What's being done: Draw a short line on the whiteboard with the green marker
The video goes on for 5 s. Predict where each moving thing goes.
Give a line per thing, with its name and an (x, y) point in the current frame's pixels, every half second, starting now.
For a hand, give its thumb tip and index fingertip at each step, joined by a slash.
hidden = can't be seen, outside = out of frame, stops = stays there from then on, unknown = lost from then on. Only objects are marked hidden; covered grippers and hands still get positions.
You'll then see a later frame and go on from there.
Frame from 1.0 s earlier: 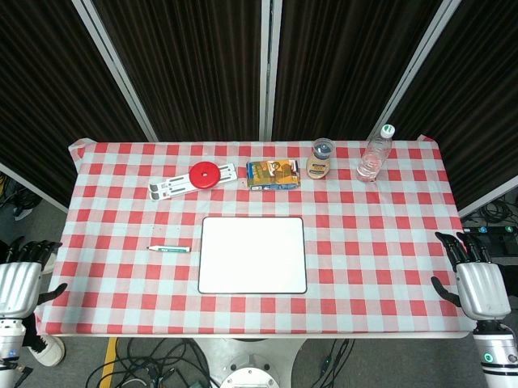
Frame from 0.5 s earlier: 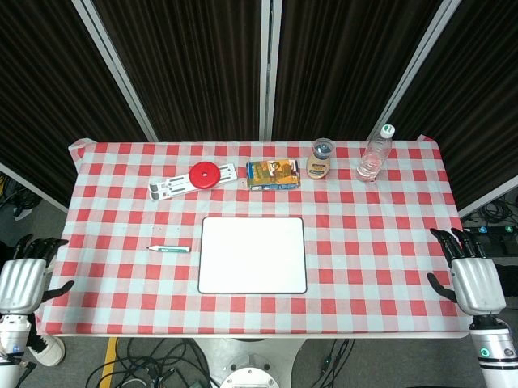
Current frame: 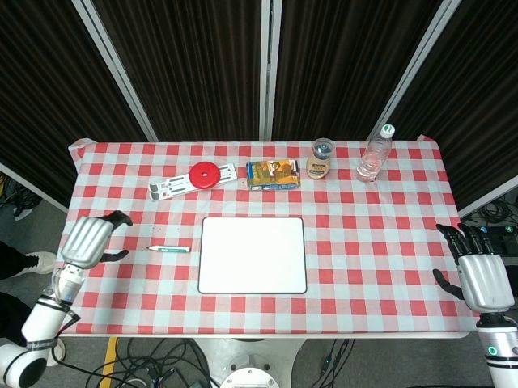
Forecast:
green and white marker: (169, 249) (169, 249) (169, 249) (169, 249) (171, 247) (179, 240) (206, 239) (221, 247) (234, 253) (250, 252) (242, 249)
left robot hand: (128, 251)/(131, 224) (168, 257)/(175, 237) (178, 257)/(185, 241) (177, 255)/(184, 243) (179, 253)/(185, 241) (189, 242)/(190, 231) (216, 239)/(216, 228) (231, 248)/(232, 238) (244, 255)/(246, 245) (260, 255)/(262, 246) (252, 252)/(254, 242)
right robot hand: (435, 271)/(438, 226) (439, 270)/(443, 225) (443, 273)/(447, 227) (445, 273)/(449, 228) (445, 274)/(450, 229) (446, 275)/(452, 229) (448, 277)/(454, 231) (446, 278)/(451, 232) (448, 279)/(454, 233) (455, 280)/(461, 234) (453, 279)/(459, 233)

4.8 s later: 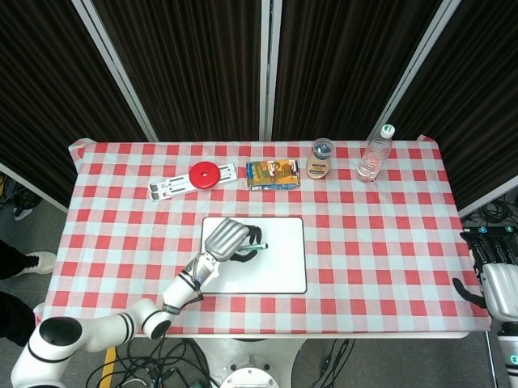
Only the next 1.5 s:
green and white marker: (246, 248) (235, 250) (209, 242) (173, 237)
left robot hand: (257, 251)/(258, 242) (246, 253)/(247, 243) (219, 246)/(221, 236) (182, 241)/(186, 230)
right robot hand: (454, 279)/(461, 233) (451, 279)/(456, 233) (447, 278)/(452, 233) (444, 278)/(449, 232)

